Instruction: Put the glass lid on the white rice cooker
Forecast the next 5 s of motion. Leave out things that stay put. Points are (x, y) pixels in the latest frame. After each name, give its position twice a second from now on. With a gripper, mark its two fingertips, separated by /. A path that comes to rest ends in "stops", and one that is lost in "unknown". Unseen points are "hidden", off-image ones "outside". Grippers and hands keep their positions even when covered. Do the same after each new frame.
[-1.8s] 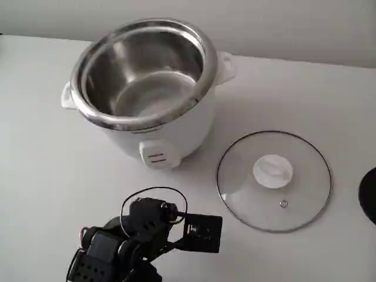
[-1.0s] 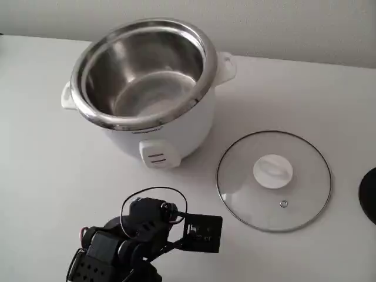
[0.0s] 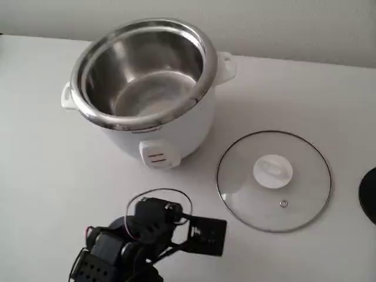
glass lid with white knob: (274, 181) (274, 181) (274, 181) (274, 181) (274, 181) (270, 170) (263, 150) (255, 131) (164, 86) (125, 66) (136, 68)
gripper: (180, 213)/(180, 213) (209, 195)/(209, 195) (228, 178)/(228, 172) (257, 164)/(258, 154) (270, 158)/(270, 148) (280, 152)/(280, 149) (285, 144)/(285, 144) (266, 77)/(266, 77) (118, 27)/(118, 27) (97, 13)/(97, 13) (116, 18)/(116, 18)

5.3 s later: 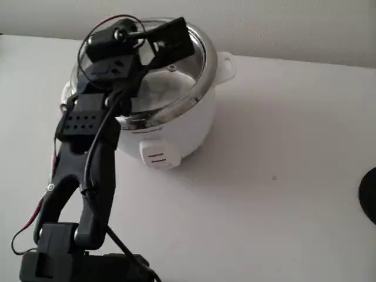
gripper: (131, 18)/(131, 18) (132, 19)/(132, 18) (133, 60)/(127, 40) (148, 90)/(148, 88) (189, 182)/(189, 182) (173, 208)/(173, 208) stops

